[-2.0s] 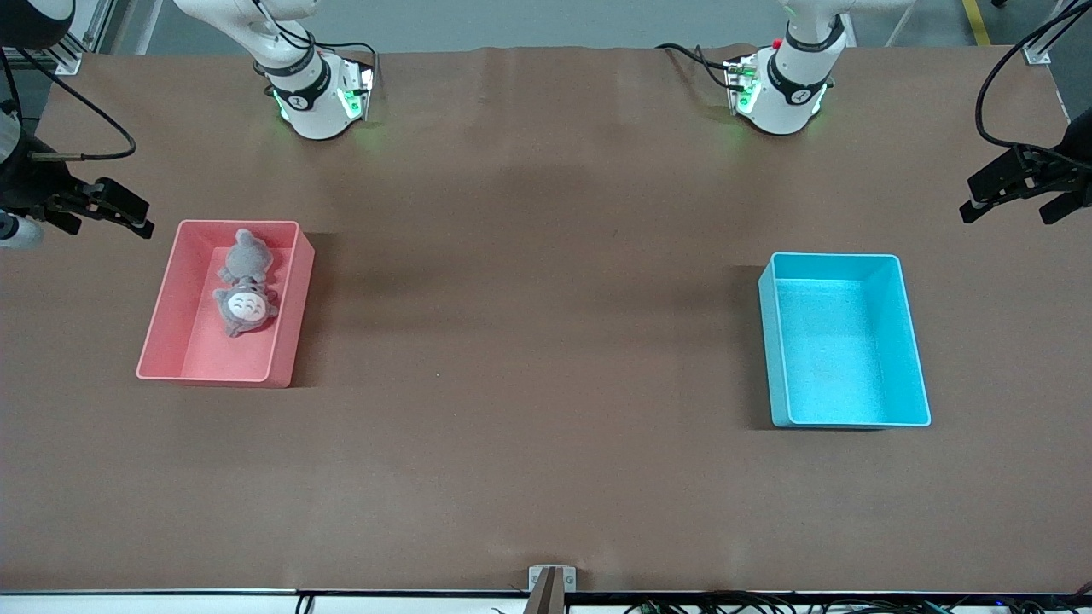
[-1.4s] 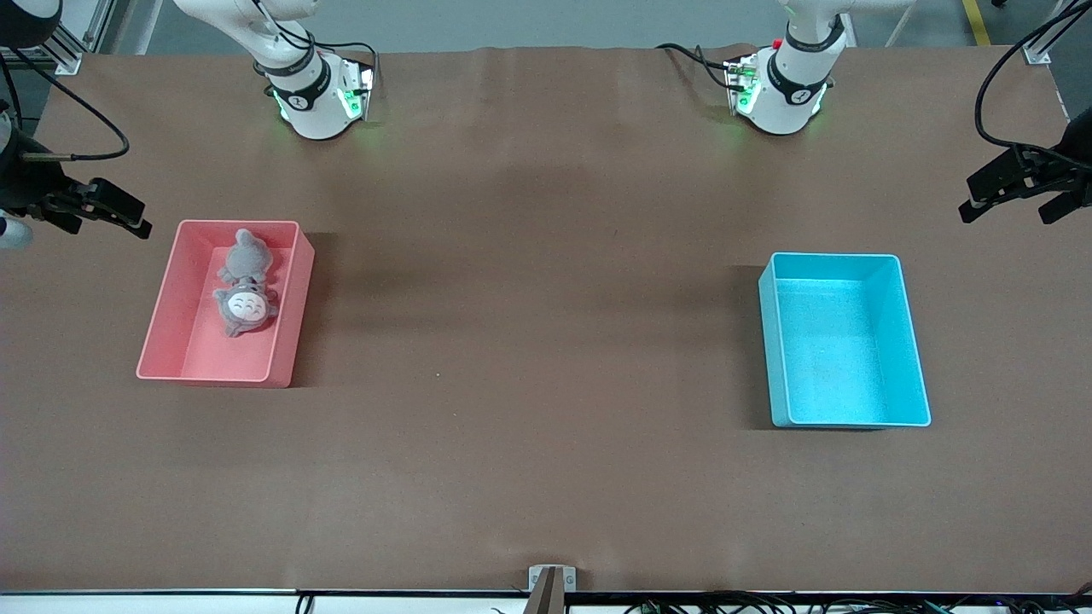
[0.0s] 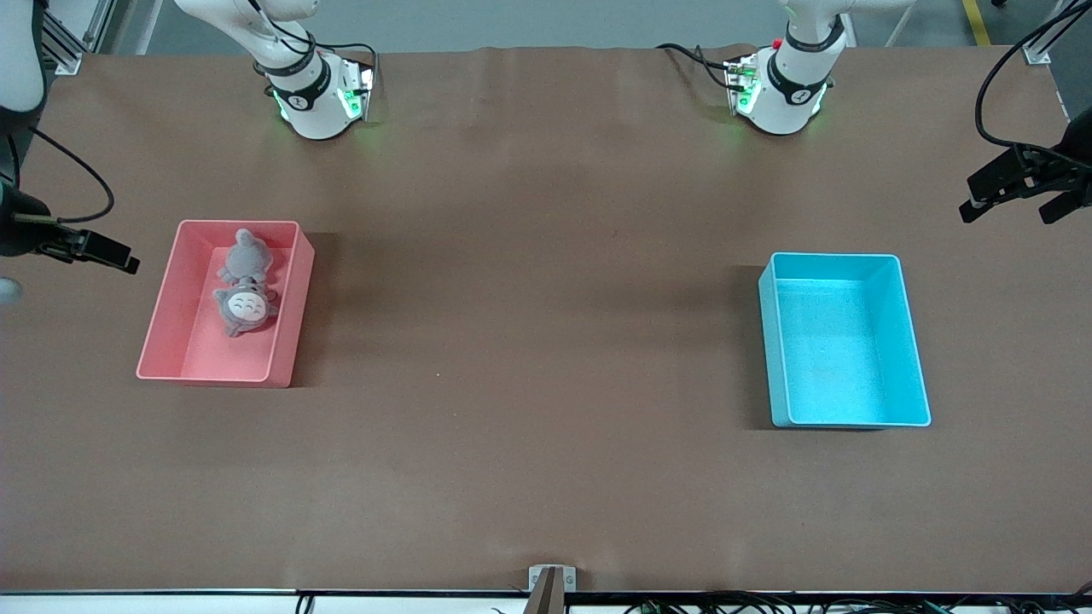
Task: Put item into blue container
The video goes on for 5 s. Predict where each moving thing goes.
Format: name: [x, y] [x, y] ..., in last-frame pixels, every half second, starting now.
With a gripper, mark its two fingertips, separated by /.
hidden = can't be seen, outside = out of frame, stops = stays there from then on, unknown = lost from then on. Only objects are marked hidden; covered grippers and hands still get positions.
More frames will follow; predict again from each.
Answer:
gray plush toy with white face: [246, 307] [246, 307] [246, 307] [246, 307] [245, 307] [244, 307] [216, 292] [272, 283] [407, 290] [486, 303] [529, 314]
robot's left gripper: [965, 217]/[1039, 218] [966, 217]/[1039, 218] [966, 217]/[1040, 218] [966, 217]/[1040, 218] [966, 217]/[1040, 218] [966, 217]/[1040, 218] [966, 217]/[1040, 218] [966, 217]/[1039, 218] [968, 219]/[1041, 219] [950, 238]/[1019, 237] [818, 263]/[879, 263]
robot's right gripper: [76, 258]/[134, 268] [110, 289]/[160, 299] [175, 299]/[218, 307] [206, 302]/[246, 311] [215, 299]/[253, 308] [232, 302]/[247, 305] [204, 293]/[216, 296] [254, 276]/[266, 282] [413, 285]/[423, 294] [508, 293]/[516, 303] [537, 307]/[545, 316]

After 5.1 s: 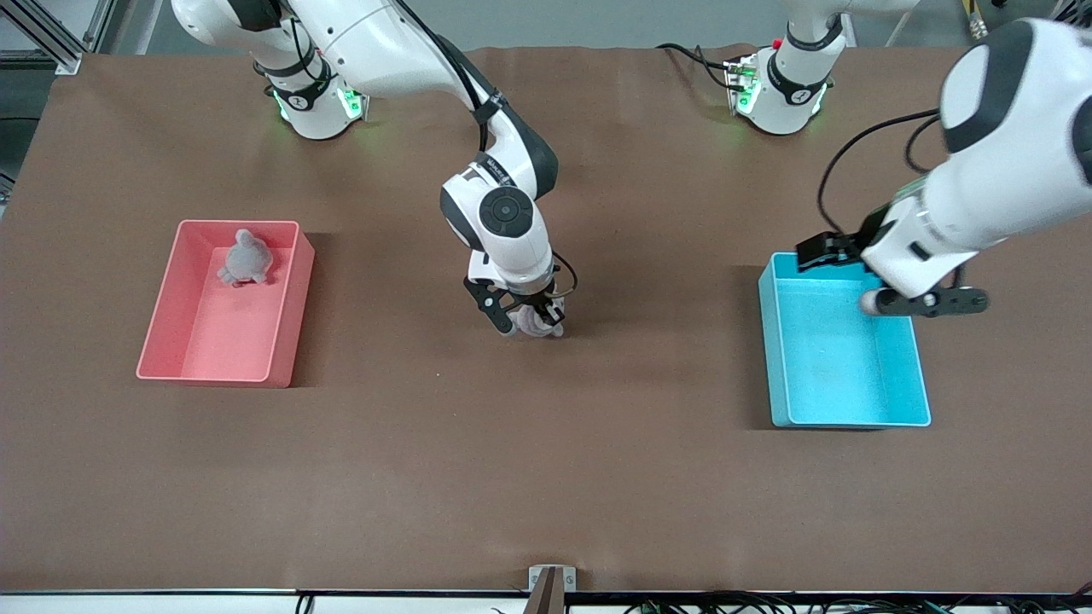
gray plush toy with white face: [536, 316] [536, 317] [536, 319] [536, 319] [536, 319] [536, 319] [536, 319] [536, 319] [536, 319] [557, 321] [641, 321]
robot's left gripper: [800, 267]/[861, 267] [718, 305]/[773, 301] [664, 324]/[717, 324] [619, 321]/[670, 318] [549, 319]/[596, 311] [514, 329]/[558, 320] [508, 332]/[551, 323] [509, 322]/[552, 314] [517, 319]/[548, 314] [536, 325]/[550, 322] [634, 321]/[648, 319]
robot's right gripper: [538, 308]/[546, 317] [529, 309]/[547, 330] [498, 323]/[529, 355] [355, 309]/[399, 337] [214, 273]/[262, 287] [208, 262]/[250, 272] [218, 255]/[257, 264] [227, 256]/[264, 265] [242, 261]/[257, 264] [217, 262]/[225, 264] [233, 263]/[241, 267]

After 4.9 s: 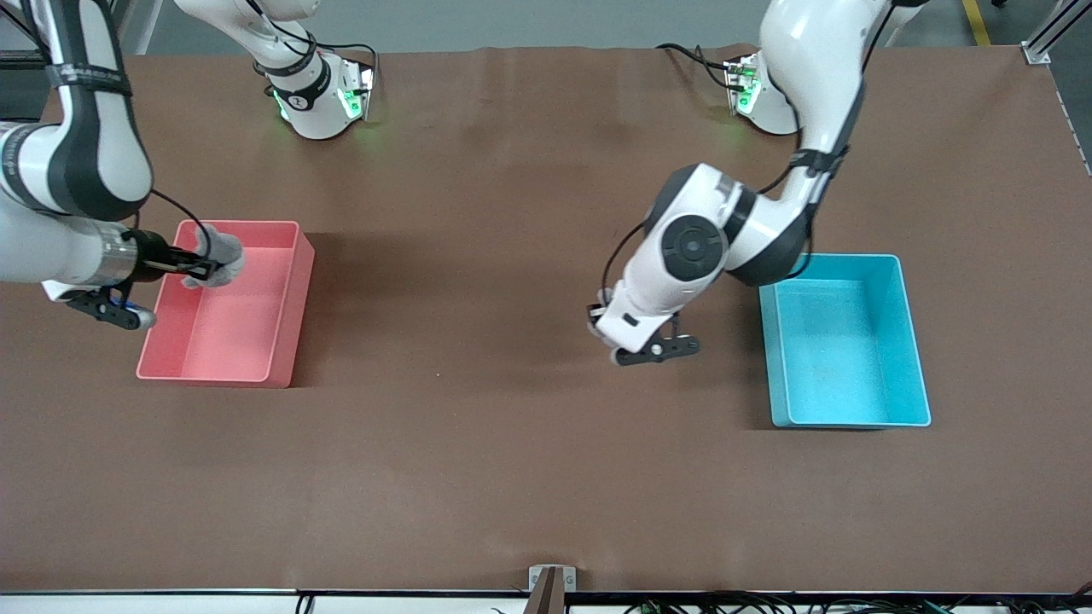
gray plush toy with white face: [619, 322] [755, 314] [835, 313] [849, 315] [845, 314] [832, 325] stops
plain gray plush toy: [213, 258] [367, 276] [478, 300] [520, 320] [523, 340] stops
robot's left gripper: [612, 323]/[626, 320] [749, 314]/[764, 313] [843, 313]/[858, 314] [843, 317]/[857, 319] [835, 310]/[850, 312] [826, 314]/[859, 319] [815, 316]/[865, 325] [725, 309]/[778, 311] [593, 307]/[644, 302] [521, 324]/[567, 318] [507, 326]/[551, 320]
robot's right gripper: [214, 262]/[222, 265] [360, 275]/[367, 280] [489, 307]/[494, 314] [523, 326]/[527, 332] [498, 329]/[521, 356] [395, 347]/[436, 377] [232, 344]/[287, 358] [96, 310]/[157, 315] [61, 302]/[123, 306] [70, 298]/[132, 301] [63, 281]/[127, 283]

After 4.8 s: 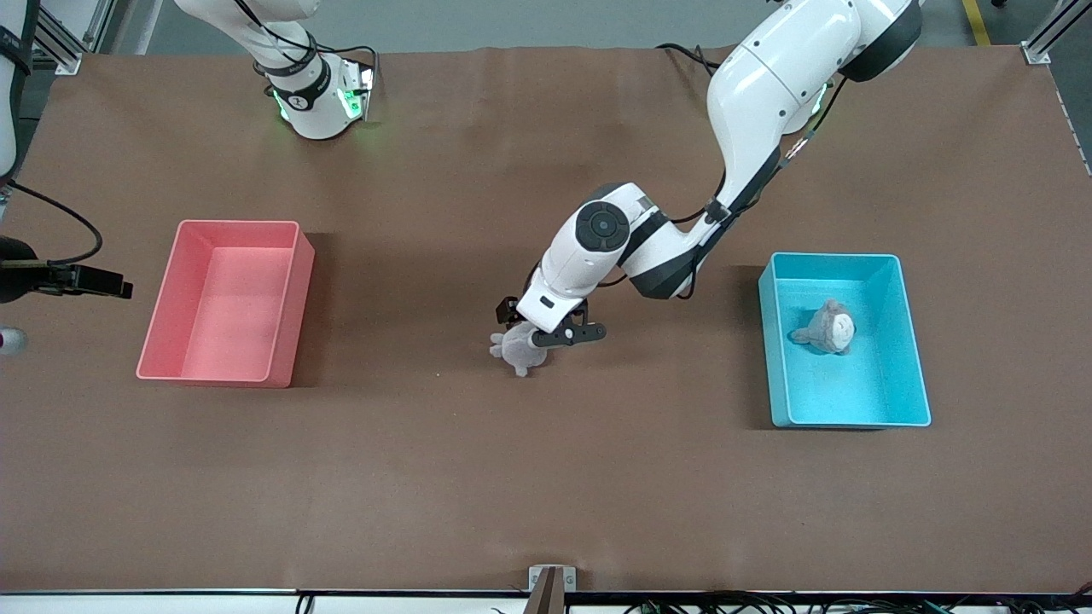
plain gray plush toy: [522, 345] [522, 345] [521, 346] [519, 348] [516, 360] [525, 372] [589, 361] [714, 336] [826, 345] [865, 358] [861, 363]
robot's left gripper: [508, 325]/[553, 320] [513, 337]/[557, 332] [504, 343]/[547, 338] [500, 340]/[542, 336] [509, 349]/[528, 347] [516, 361]/[532, 359] [579, 349]/[594, 346] [711, 319]/[726, 318] [841, 328]/[857, 329] [873, 348]/[889, 350] [850, 360]/[871, 363]
robot's right gripper: [65, 288]/[128, 291] [63, 271]/[129, 272] [57, 255]/[123, 253] [31, 232]/[102, 230] [30, 216]/[101, 214] [39, 212]/[109, 209] stops

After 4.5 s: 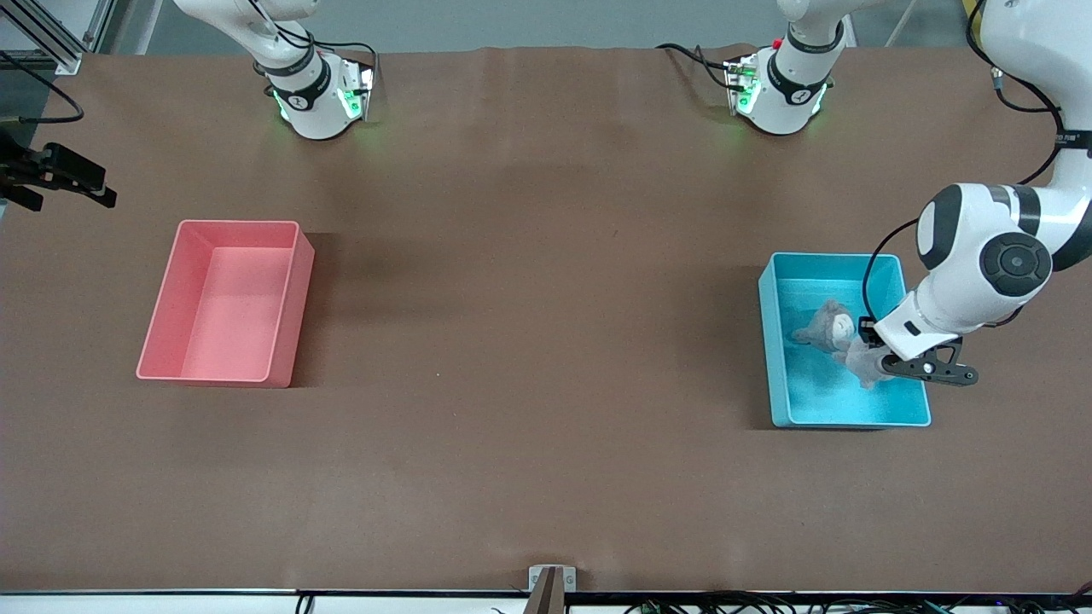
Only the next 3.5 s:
robot's left gripper: [874, 346]/[890, 349] [852, 360]/[870, 363] [855, 352]/[907, 361] [897, 309]/[956, 309] [976, 259]/[1048, 257] [994, 250]/[1070, 248] stops

